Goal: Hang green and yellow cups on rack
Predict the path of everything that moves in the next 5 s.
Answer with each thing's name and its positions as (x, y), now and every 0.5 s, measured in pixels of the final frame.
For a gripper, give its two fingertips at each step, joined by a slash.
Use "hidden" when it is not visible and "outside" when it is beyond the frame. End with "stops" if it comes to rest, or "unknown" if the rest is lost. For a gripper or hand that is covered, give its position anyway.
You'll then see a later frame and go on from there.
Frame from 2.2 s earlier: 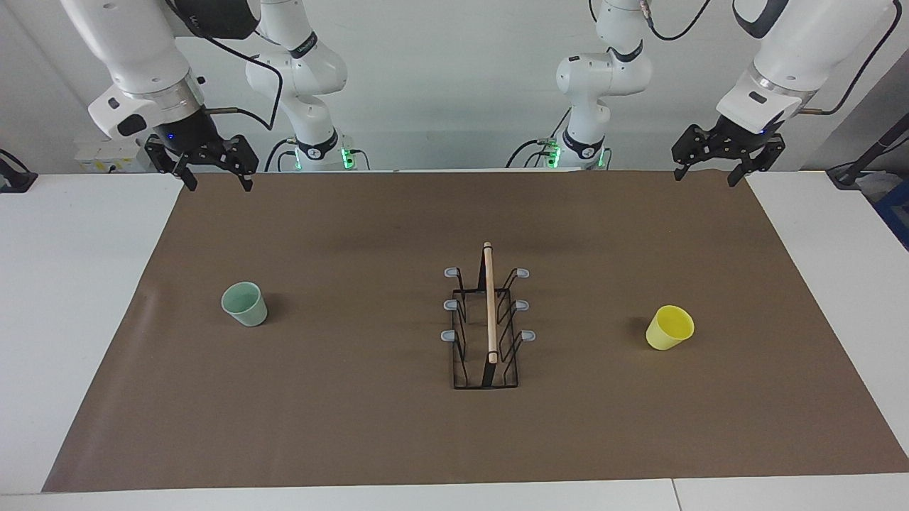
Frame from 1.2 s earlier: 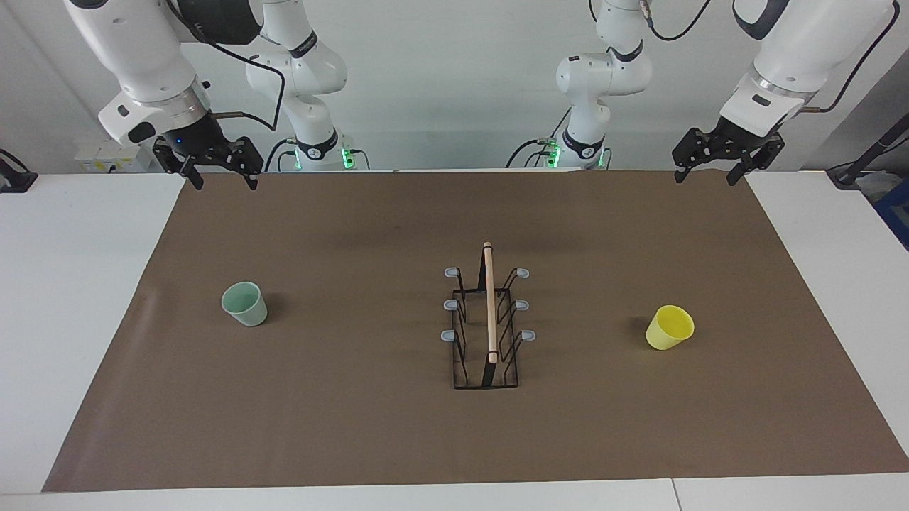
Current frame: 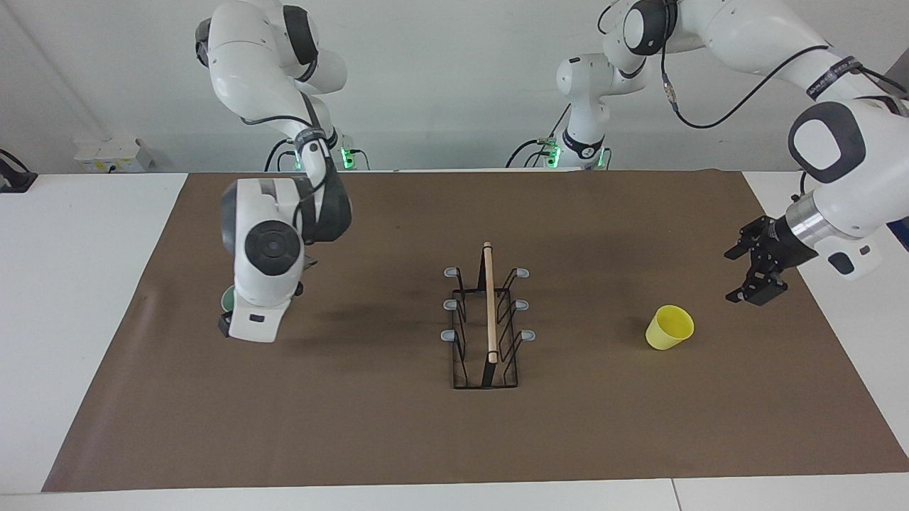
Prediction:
green cup: (244, 304) (244, 304) (244, 304) (244, 304) (243, 304) (241, 304) (238, 305) (238, 307) (262, 305) (288, 296) (321, 274)
yellow cup: (669, 328) (669, 328) (669, 328) (669, 328) (668, 331) (666, 336) (656, 336) (656, 341) (670, 333) (674, 318) (639, 297)
robot's left gripper: (733, 295)/(731, 256) (754, 345)/(731, 304) (749, 354)/(721, 316) (715, 341)/(685, 308) (698, 353)/(664, 323) (681, 359)/(646, 332) (668, 360)/(639, 337) (670, 368)/(643, 351) (696, 358)/(665, 347) (683, 343)/(672, 327) (639, 314)/(654, 300)
robot's right gripper: (237, 327)/(279, 304) (259, 330)/(274, 294) (265, 324)/(267, 288) (261, 321)/(264, 288) (257, 327)/(258, 294) (242, 330)/(245, 297) (235, 330)/(238, 298) (231, 326)/(234, 303) (253, 321)/(267, 300) (267, 304)/(292, 285) (306, 289)/(334, 269)

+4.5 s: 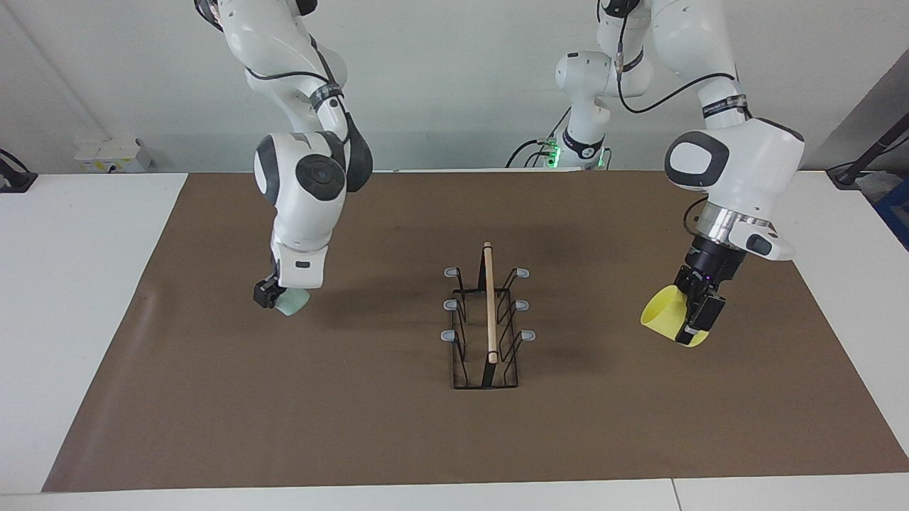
green cup: (290, 295) (323, 273) (356, 252) (375, 241) (379, 243) (411, 246) (431, 252) (440, 259) (445, 262) (450, 264) (449, 270)
yellow cup: (675, 317) (636, 296) (597, 275) (547, 254) (546, 256) (538, 265) (527, 266) (523, 279) stops
robot's left gripper: (682, 341)/(674, 325) (634, 312)/(651, 298) (581, 293)/(606, 280) (537, 272)/(562, 262) (539, 275)/(565, 265) (532, 285)/(557, 274) (520, 284)/(543, 275) (515, 283)/(540, 272) (513, 276)/(545, 261) (547, 286)/(585, 270) (610, 292)/(652, 278)
robot's right gripper: (270, 303)/(294, 284) (310, 287)/(337, 267) (348, 272)/(371, 245) (374, 263)/(393, 233) (380, 265)/(398, 233) (416, 266)/(431, 234) (433, 270)/(448, 238) (444, 278)/(456, 248) (445, 280)/(457, 251) (456, 277)/(468, 247) (448, 290)/(462, 262)

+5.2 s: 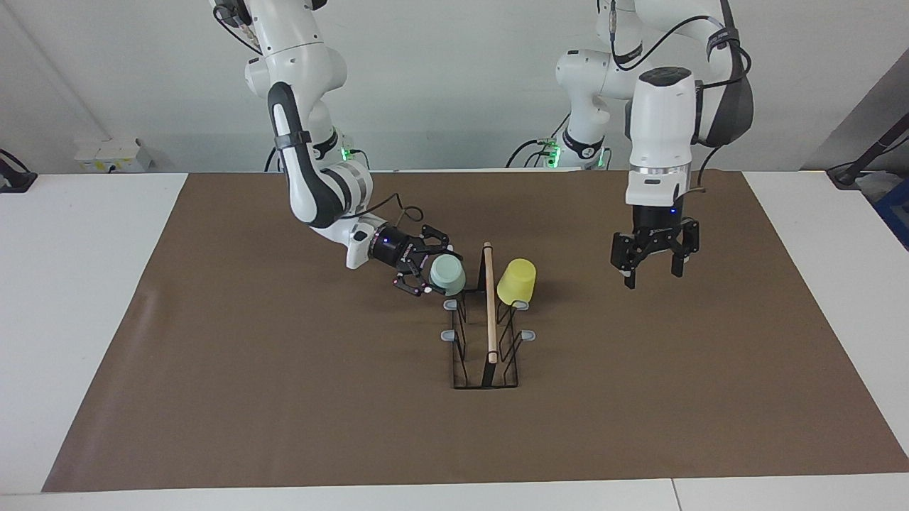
robot's left gripper: (633, 286)/(677, 275) (669, 254)/(716, 250) (689, 210)/(739, 214) (674, 188)/(725, 195) (673, 181)/(724, 187) stops
robot's right gripper: (446, 292)/(462, 261) (433, 296)/(454, 259) (368, 297)/(392, 264) (288, 306)/(305, 278) (235, 310)/(247, 278) (212, 315)/(242, 282) (257, 309)/(295, 283) (265, 267)/(315, 258) (211, 215)/(265, 217) (186, 186)/(237, 187) (196, 190)/(247, 193)

